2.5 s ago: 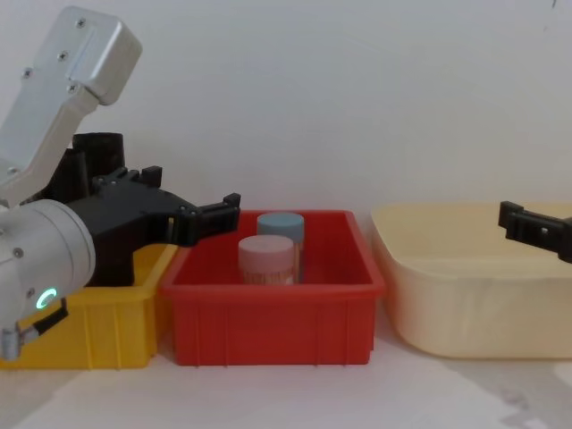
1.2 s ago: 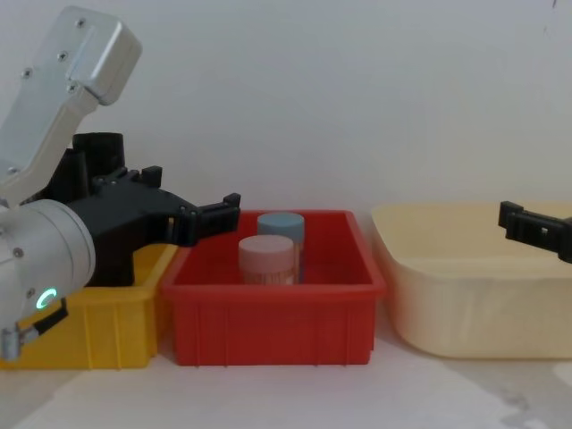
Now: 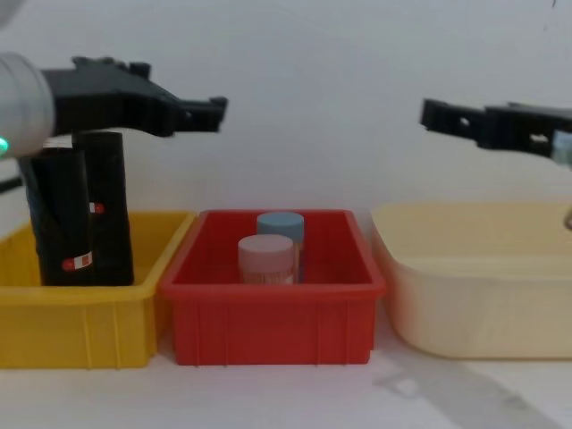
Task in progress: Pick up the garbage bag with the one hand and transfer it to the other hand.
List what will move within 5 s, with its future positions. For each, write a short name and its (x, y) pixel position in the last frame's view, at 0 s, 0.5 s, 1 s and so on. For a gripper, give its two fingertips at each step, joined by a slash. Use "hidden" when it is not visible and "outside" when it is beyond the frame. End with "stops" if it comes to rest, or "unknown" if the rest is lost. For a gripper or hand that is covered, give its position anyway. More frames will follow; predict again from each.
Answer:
black garbage bag roll: (63, 237) (63, 237) (63, 237) (63, 237) (63, 237) (63, 237) (61, 237) (53, 235) (49, 234) stops
left gripper: (220, 115)/(142, 76) (90, 93)/(24, 86) (15, 116)/(0, 121) (45, 143)/(9, 150) (78, 167)/(33, 174) (113, 189)/(61, 197) (99, 201)/(67, 207) (90, 204)/(59, 212) stops
right gripper: (431, 118)/(425, 112) (335, 89)/(331, 87) (274, 108)/(272, 106) (260, 123)/(256, 121) (251, 128)/(246, 127) (244, 131)/(238, 130) (252, 162)/(246, 159) (247, 201)/(241, 196) (238, 225)/(233, 218) (240, 248)/(242, 238) (244, 265)/(242, 258)

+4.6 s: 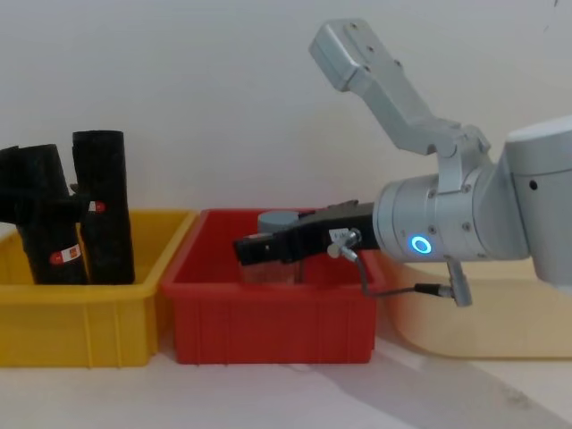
black garbage bag roll: (48, 234) (48, 234) (48, 234) (42, 235) (32, 235) (30, 234) (28, 233) (37, 184) (85, 74) (179, 4) (280, 9)
pink-lidded toothpick jar: (267, 282) (267, 282) (267, 282) (267, 282) (265, 282) (265, 281) (264, 280) (268, 242) (299, 146) (379, 81) (454, 152)
left gripper: (87, 206)/(55, 212) (86, 206)/(55, 212) (85, 206)/(55, 212) (81, 202)/(58, 210) (75, 197)/(61, 206) (74, 196)/(60, 204) (73, 195)/(59, 203) (79, 149)/(67, 155) (125, 43)/(112, 46) (214, 0)/(206, 0) (310, 0)/(308, 0)
right gripper: (241, 253)/(244, 242) (245, 266)/(242, 259) (241, 268)/(239, 261) (237, 264)/(235, 259) (239, 261)/(237, 257) (238, 261)/(236, 256) (237, 260)/(235, 255) (241, 219)/(240, 215) (274, 120)/(271, 116) (359, 43)/(354, 38) (442, 45)/(436, 41)

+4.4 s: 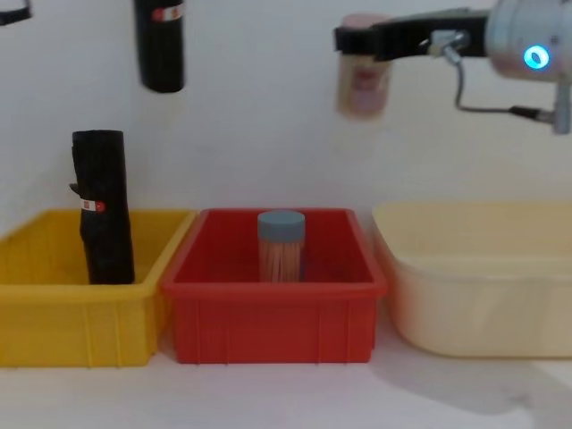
black garbage bag roll: (158, 4) (260, 8) (362, 12) (431, 16) (446, 19) (451, 20) stops
pink-lidded toothpick jar: (365, 67) (439, 138) (513, 209) (557, 254) (554, 259) (553, 259) stops
left gripper: (195, 0)/(186, 0) (291, 0)/(287, 0) (387, 0)/(389, 0) (453, 0)/(458, 0) (467, 0)/(472, 0) (472, 0)/(476, 0) stops
right gripper: (342, 42)/(338, 38) (425, 45)/(420, 40) (508, 48)/(502, 43) (562, 52)/(556, 48) (569, 56)/(563, 53) (570, 58)/(565, 54) outside outside outside outside (493, 46)/(486, 45)

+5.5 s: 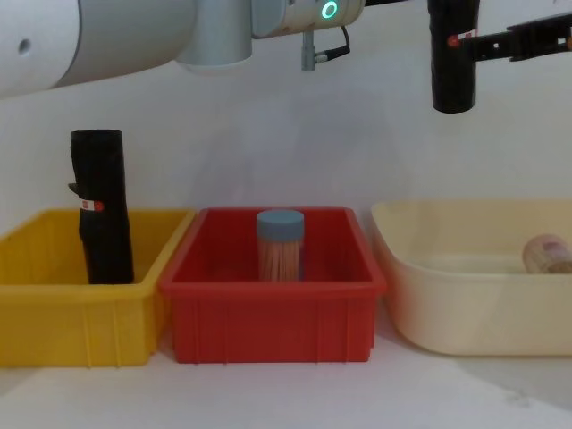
black garbage bag roll: (454, 21) (454, 21) (454, 21) (454, 21) (455, 20) (456, 19) (458, 20) (462, 21) (506, 34) (560, 49) hidden
left gripper: (474, 0)/(478, 0) (474, 0)/(478, 0) (474, 0)/(478, 0) (474, 0)/(478, 0) (474, 0)/(478, 0) (474, 0)/(478, 0) (470, 0)/(480, 0) (458, 0)/(482, 0) stops
right gripper: (470, 50)/(463, 48) (444, 49)/(439, 48) (424, 54)/(421, 53) (431, 60)/(422, 61) (435, 63)/(426, 63) (436, 63)/(431, 62) (437, 65)/(433, 63) (439, 66)/(435, 64) (486, 78)/(481, 77) (544, 93)/(539, 92) outside

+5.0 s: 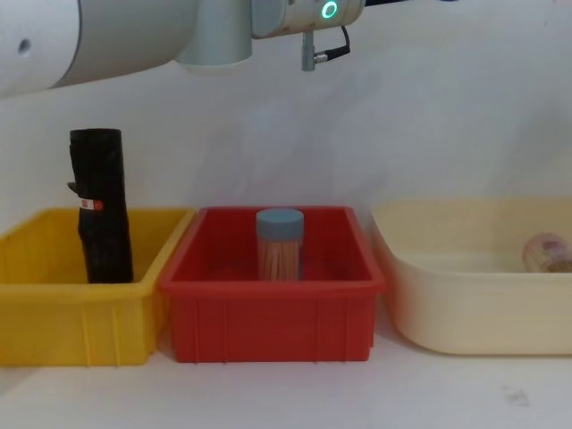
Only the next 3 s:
pink-lidded toothpick jar: (550, 259) (554, 259) (554, 259) (554, 259) (544, 261) (535, 263) (535, 263)

